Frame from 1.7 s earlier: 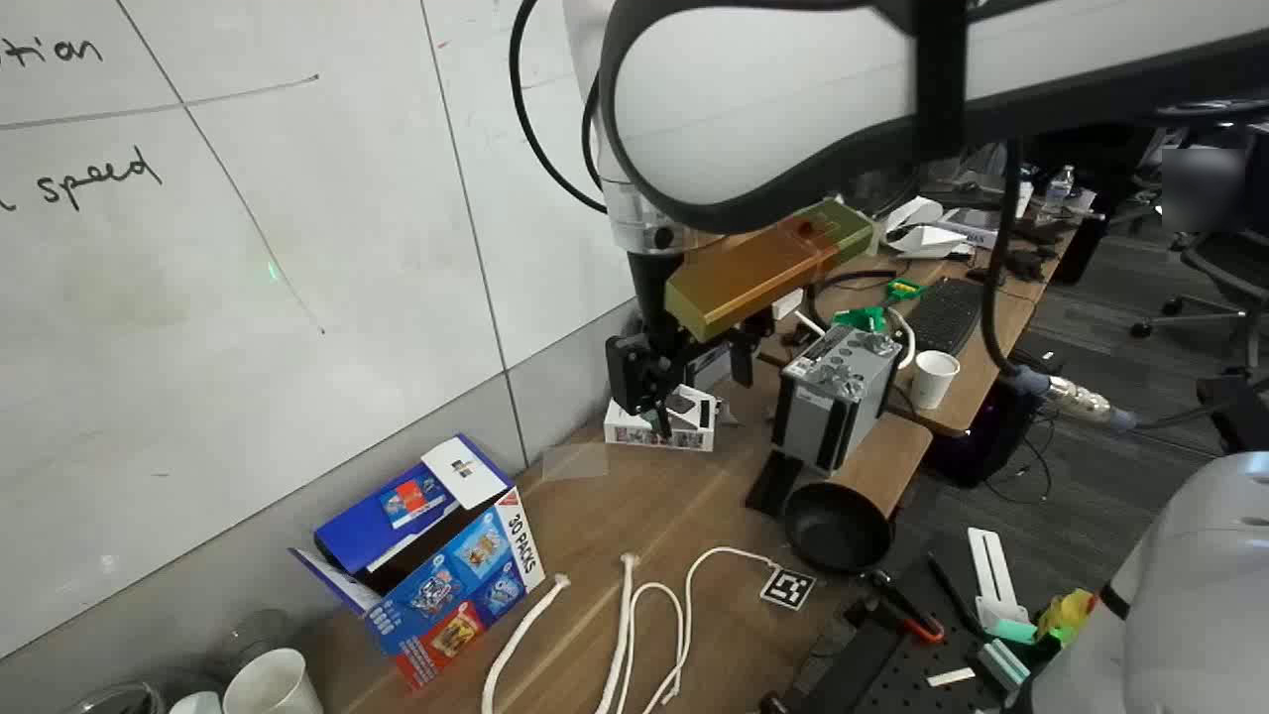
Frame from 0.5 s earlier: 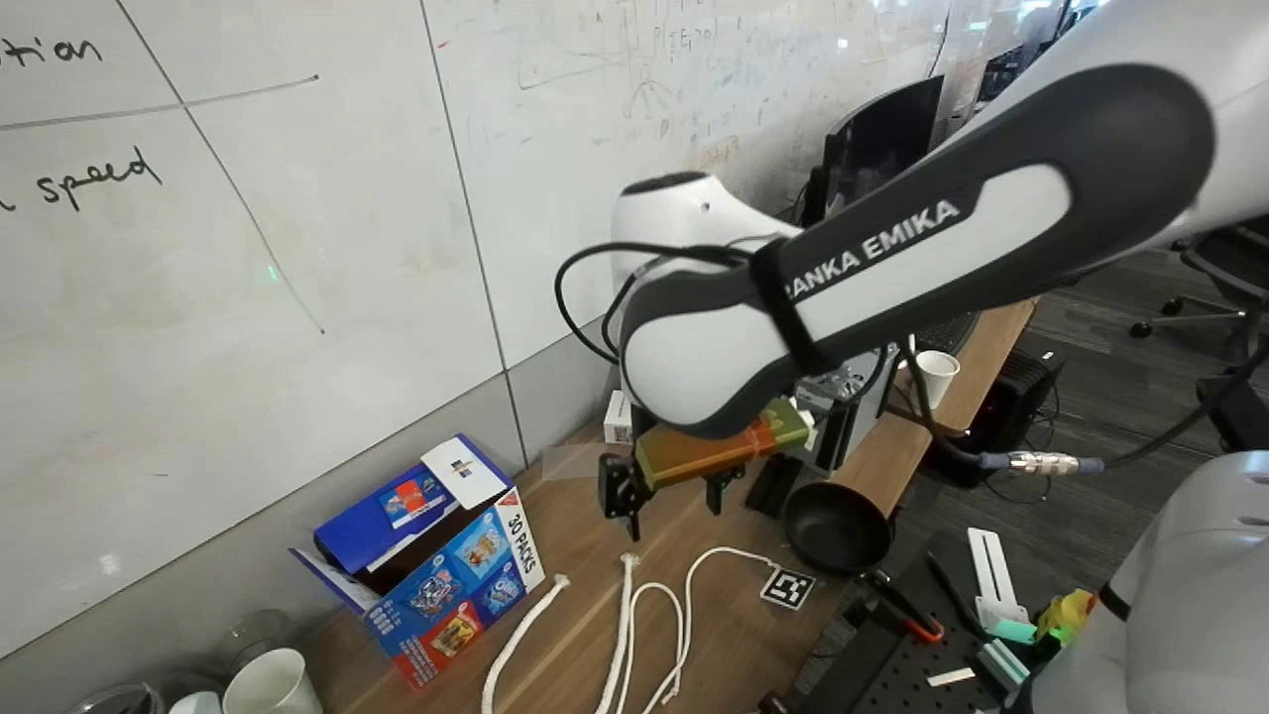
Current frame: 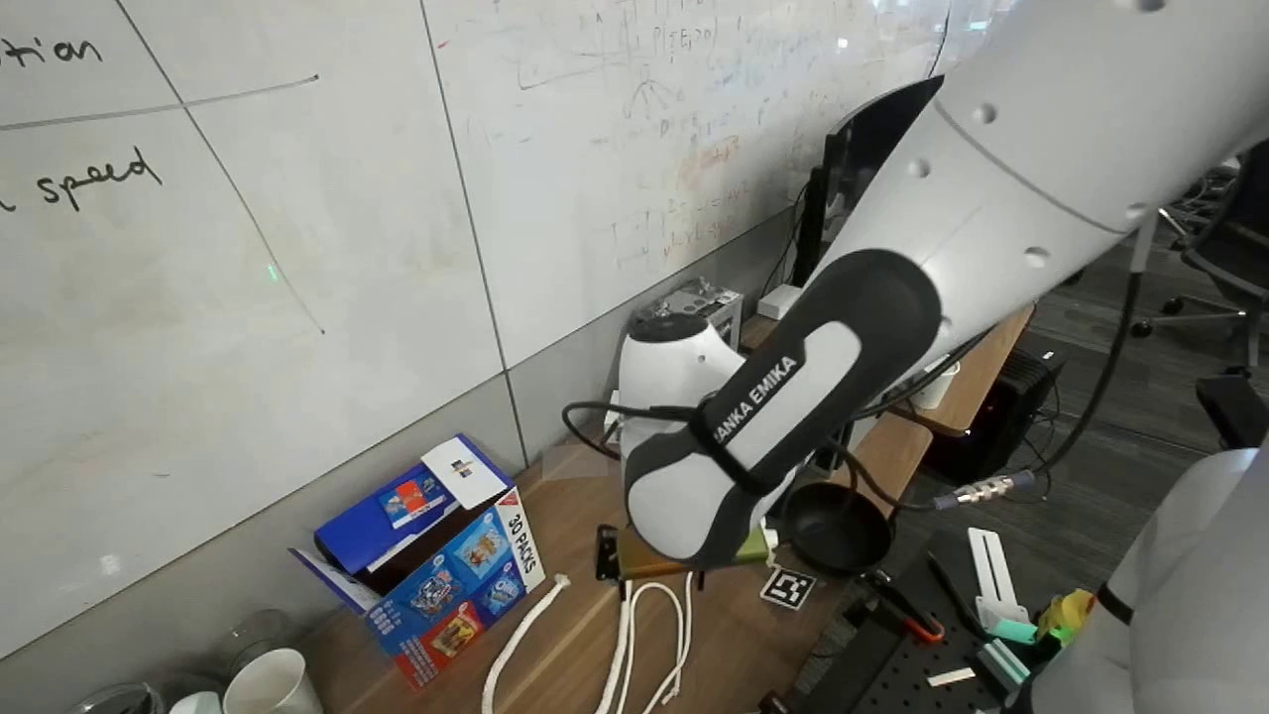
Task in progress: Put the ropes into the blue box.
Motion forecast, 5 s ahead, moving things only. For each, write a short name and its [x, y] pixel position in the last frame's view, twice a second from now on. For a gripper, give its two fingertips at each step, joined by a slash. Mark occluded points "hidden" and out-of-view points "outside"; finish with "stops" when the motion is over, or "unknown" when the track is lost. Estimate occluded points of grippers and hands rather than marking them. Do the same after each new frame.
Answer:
gripper: [695, 581]/[625, 592] [702, 647]/[636, 657] [693, 679]/[630, 690] [688, 686]/[627, 698] [682, 674]/[623, 685] [683, 677]/[624, 688] [683, 675]/[624, 686] [685, 664]/[628, 676] [685, 666]/[627, 675] [684, 654]/[626, 659] [685, 651]/[628, 654]

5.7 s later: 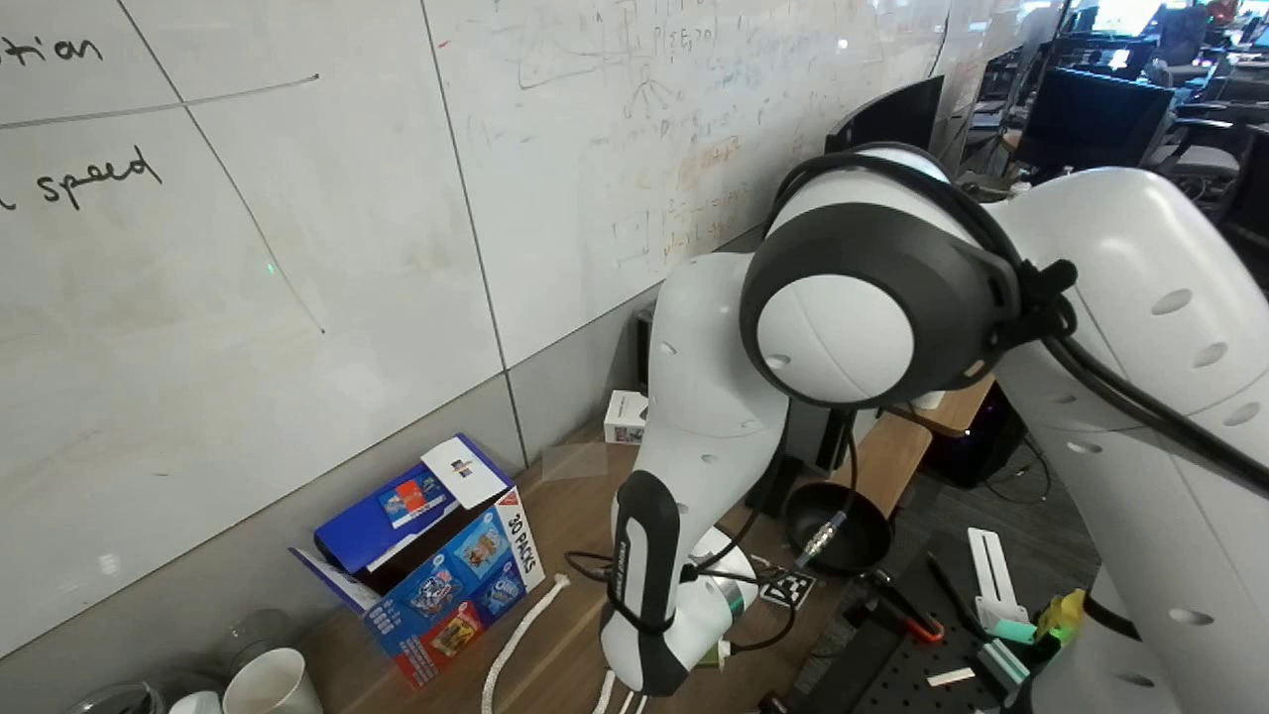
thin white rope: [668, 639] [665, 638] [648, 633] [589, 608] [539, 556] [475, 520] [411, 483] [360, 467] [353, 482] [372, 483] [385, 497]
gripper: [671, 652]/[638, 654] [659, 653]/[652, 653] [623, 616]/[616, 616] [557, 565]/[550, 565] [513, 508]/[505, 510] [455, 406]/[445, 409] [368, 318]/[355, 320] [309, 360]/[296, 363] [304, 384]/[292, 387] [336, 383]/[326, 386] [334, 397]/[324, 400]

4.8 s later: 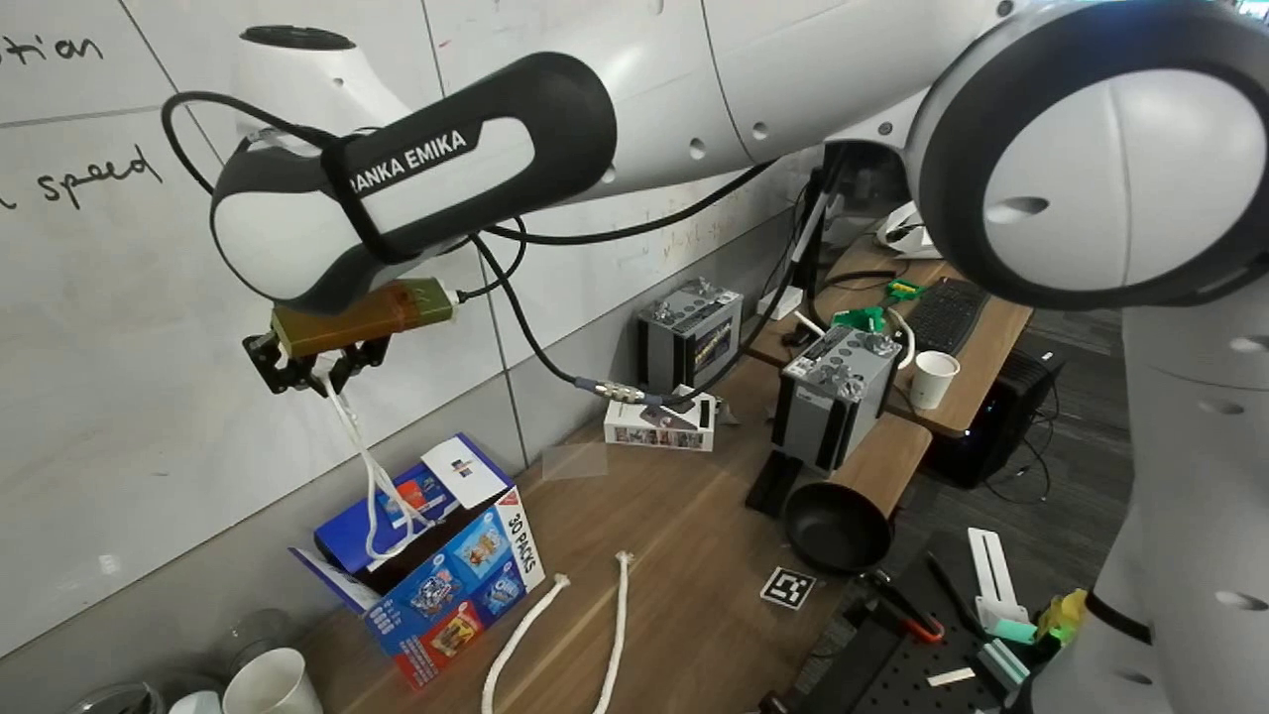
thin white rope: [385, 488] [385, 510] [389, 536] [398, 549] [400, 553] hidden hidden hidden hidden hidden hidden
gripper: [336, 390]/[326, 393] [342, 419]/[333, 423] [354, 456]/[345, 461] [373, 481]/[365, 486] [378, 491]/[371, 496] [390, 494]/[370, 507] [427, 491]/[373, 526] [460, 539]/[400, 593] [505, 632]/[456, 704] [541, 671]/outside [546, 705]/outside

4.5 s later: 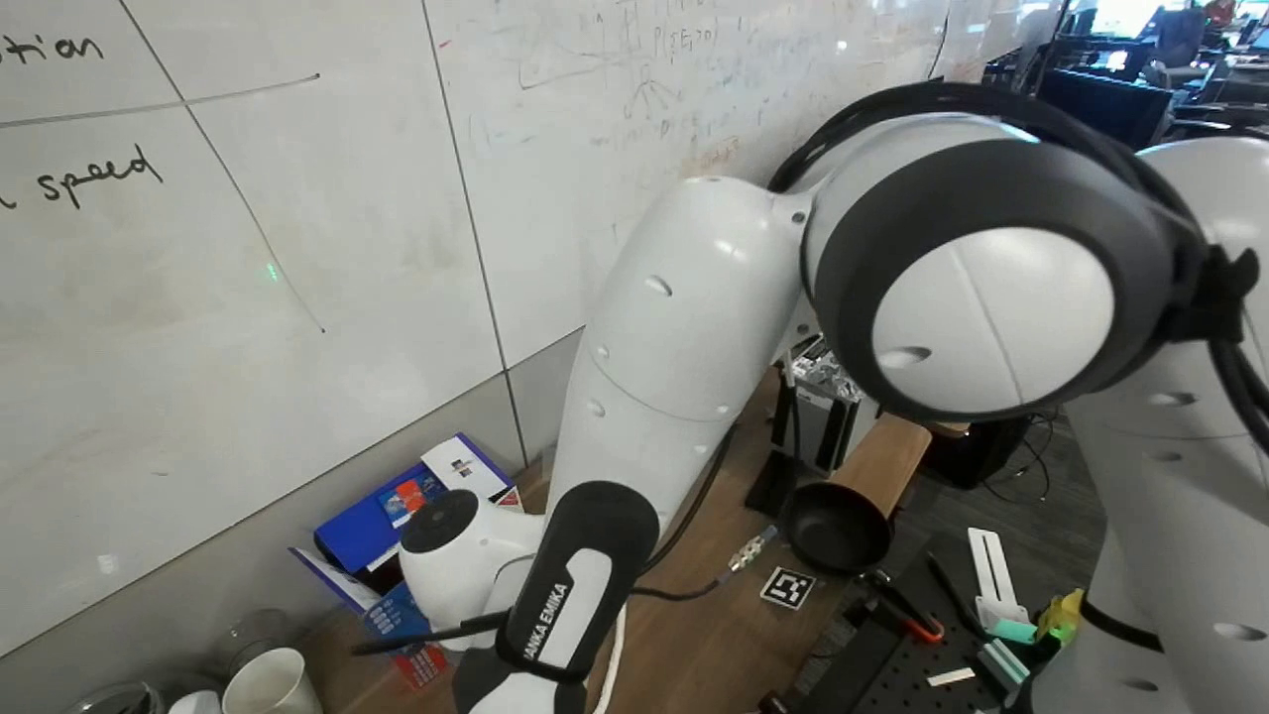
thick white rope: [559, 660] [559, 660] [559, 660] [559, 660] [559, 660] [559, 660] [556, 660] [529, 639] [492, 609] [455, 575] [403, 488]
gripper: [542, 674]/outside [546, 707]/outside outside outside outside outside outside [503, 708]/outside [451, 622]/[441, 632] [397, 495]/[383, 502] [317, 342]/[296, 346]

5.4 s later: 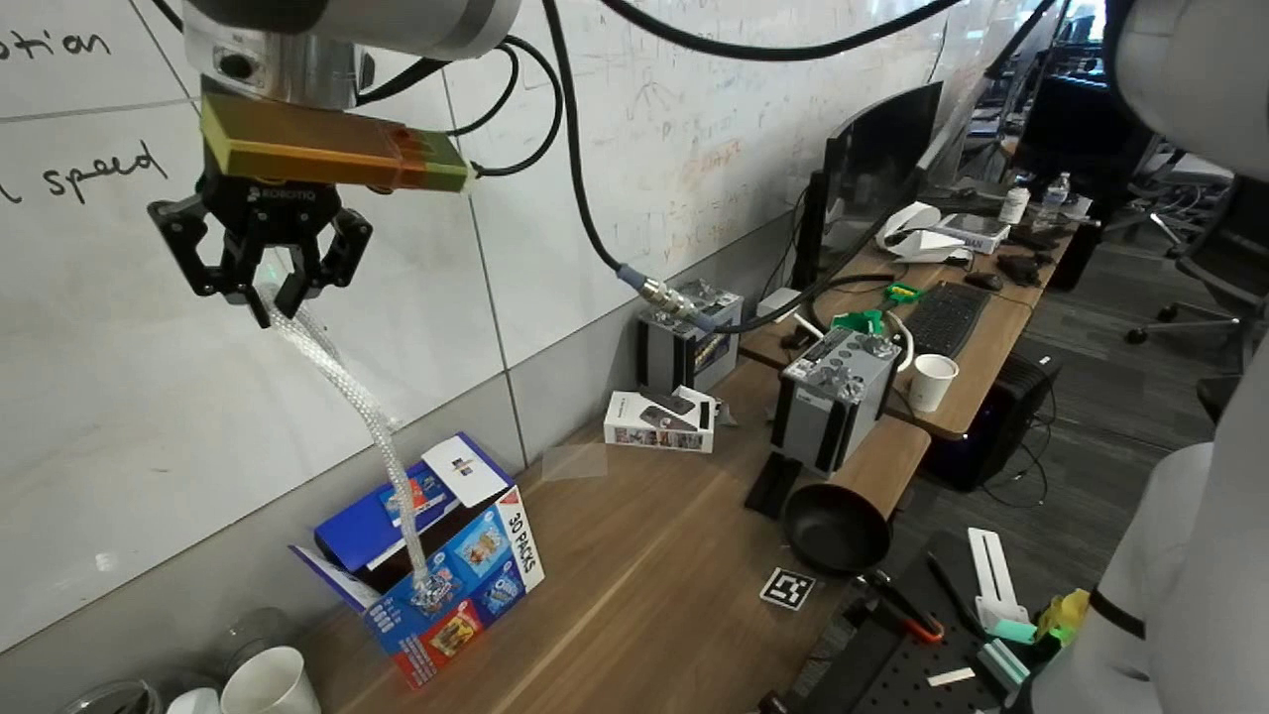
thick white rope: [361, 418] [344, 417] [337, 440] [335, 473] [345, 514] [373, 557] [393, 587] stops
gripper: [285, 320]/[264, 322] [278, 327]/[259, 330] [277, 340]/[258, 342] [267, 406]/[248, 410] [287, 445]/[269, 449] [330, 441]/[281, 452] [423, 411]/[337, 441] [559, 326]/[496, 371] [692, 321]/[640, 376] [769, 372]/[724, 430] [781, 393]/[736, 442]

